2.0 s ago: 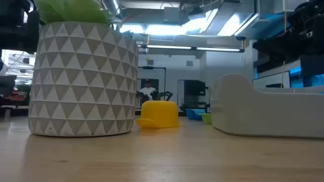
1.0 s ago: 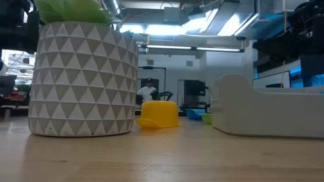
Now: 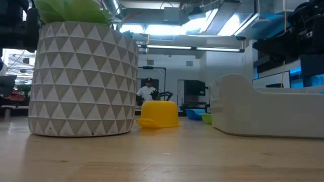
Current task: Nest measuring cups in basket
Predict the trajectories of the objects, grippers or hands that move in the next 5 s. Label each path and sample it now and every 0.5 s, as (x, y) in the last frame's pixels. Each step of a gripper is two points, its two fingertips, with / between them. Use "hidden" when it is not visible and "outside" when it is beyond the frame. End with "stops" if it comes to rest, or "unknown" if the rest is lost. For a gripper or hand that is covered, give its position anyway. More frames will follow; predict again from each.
left gripper: (83, 52)/(78, 52) (82, 50)/(77, 50) (82, 50)/(77, 50) (83, 50)/(77, 50) (85, 50)/(79, 50) (92, 48)/(86, 48) (106, 49)/(96, 49) (117, 59)/(103, 59) (125, 74)/(108, 73) (123, 94)/(103, 89) (117, 105)/(97, 101)

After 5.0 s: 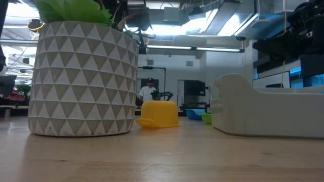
teal measuring cup: hidden hidden hidden hidden hidden hidden (141, 92) (157, 86) (176, 69) (178, 67) (179, 66)
left gripper: (117, 105)/(97, 101) (111, 112)/(94, 109) (104, 116)/(93, 114) (99, 117)/(96, 117) (99, 117)/(96, 117) (107, 112)/(104, 112) (125, 102)/(122, 103) (151, 88)/(149, 91) (164, 64)/(162, 68) (163, 61)/(161, 64) (163, 60)/(160, 63)
right gripper: (253, 45)/(255, 44) (253, 45)/(255, 44) (253, 45)/(255, 44) (253, 45)/(255, 44) (253, 45)/(255, 44) (253, 45)/(255, 44) (251, 44)/(254, 40) (251, 36)/(253, 27) (245, 13)/(247, 6) (217, 12)/(219, 9) (186, 34)/(188, 33)

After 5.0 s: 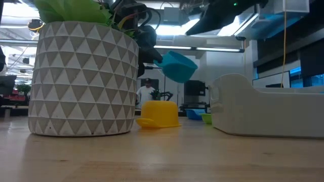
teal measuring cup: (179, 66) (179, 66) (179, 66) (179, 66) (180, 67) (190, 58) (202, 48) (234, 24) (271, 3) (295, 31) (282, 60)
left gripper: (163, 60)/(160, 63) (163, 59)/(160, 63) (163, 59)/(160, 63) (163, 59)/(160, 62) (163, 58)/(160, 64) (164, 59)/(161, 67) (165, 62)/(164, 71) (166, 64)/(164, 72) stops
right gripper: (186, 34)/(188, 33) (175, 52)/(176, 52) (175, 53)/(177, 55) (176, 54)/(177, 58) (178, 57)/(179, 59) (188, 49)/(189, 51) (199, 39)/(201, 40) (230, 17)/(233, 18) outside (288, 17)/(292, 17) (275, 49)/(279, 49)

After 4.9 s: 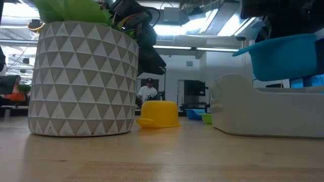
teal measuring cup: (282, 57) (281, 69) (281, 86) (285, 101) (286, 100) hidden hidden hidden hidden hidden hidden
right gripper: (275, 46)/(279, 46) (271, 59)/(275, 59) (269, 76)/(273, 76) (270, 90)/(274, 90) (271, 91)/(275, 91) (272, 96)/(276, 96) (272, 99)/(277, 99) (272, 99)/(277, 99) (272, 99)/(277, 99) (272, 99)/(277, 99) (272, 99)/(280, 99)

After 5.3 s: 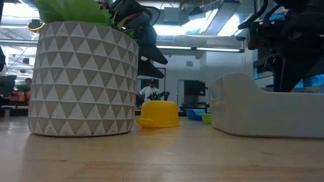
left gripper: (168, 63)/(164, 77) (168, 63)/(164, 77) (169, 61)/(164, 78) (172, 55)/(166, 73) (175, 48)/(169, 64) (178, 40)/(172, 55) (176, 55)/(170, 64) (170, 83)/(164, 85) (166, 100)/(161, 97) (165, 100)/(160, 97) (169, 106)/(160, 103)
right gripper: (272, 99)/(281, 100) (270, 88)/(277, 88) (269, 69)/(278, 65) (265, 58)/(273, 53) (259, 52)/(265, 49) (253, 46)/(257, 46) (250, 43)/(254, 44) stops

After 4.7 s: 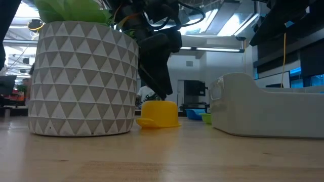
yellow measuring cup: (159, 115) (158, 115) (158, 115) (158, 114) (168, 107) (170, 107) (164, 112) (164, 114) stops
left gripper: (165, 100)/(159, 97) (172, 109)/(160, 106) (172, 109)/(160, 106) (172, 109)/(160, 106) (180, 99)/(168, 98) (180, 95)/(168, 95) (179, 96)/(170, 97) (176, 93)/(170, 94) (171, 88)/(170, 84) (176, 82)/(179, 74) (194, 55)/(202, 41)
right gripper: (250, 43)/(254, 44) (250, 43)/(254, 44) (250, 43)/(254, 44) (250, 43)/(254, 44) (250, 43)/(254, 44) (250, 43)/(254, 44) (250, 43)/(254, 44) (250, 43)/(254, 44) (250, 43)/(254, 44) (250, 43)/(253, 43) (253, 37)/(257, 37)

